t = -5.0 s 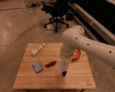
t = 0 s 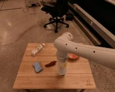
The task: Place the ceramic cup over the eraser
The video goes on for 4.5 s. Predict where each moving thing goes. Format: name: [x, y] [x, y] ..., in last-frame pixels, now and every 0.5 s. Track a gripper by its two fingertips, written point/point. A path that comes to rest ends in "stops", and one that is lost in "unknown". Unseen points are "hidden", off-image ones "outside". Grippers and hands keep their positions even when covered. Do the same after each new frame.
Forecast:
white ceramic cup: [62, 70] [61, 70] [61, 70] [60, 70] [59, 70] [59, 70] [58, 70] [58, 70] [59, 70] [60, 71]
robot's right gripper: [62, 68]/[57, 62] [60, 68]/[55, 62] [60, 69]/[55, 63] [59, 69]/[54, 63] [58, 69]/[53, 63] [57, 69]/[53, 62] [57, 68]/[53, 62] [57, 67]/[53, 61] [60, 69]/[53, 60] [62, 70]/[54, 60]

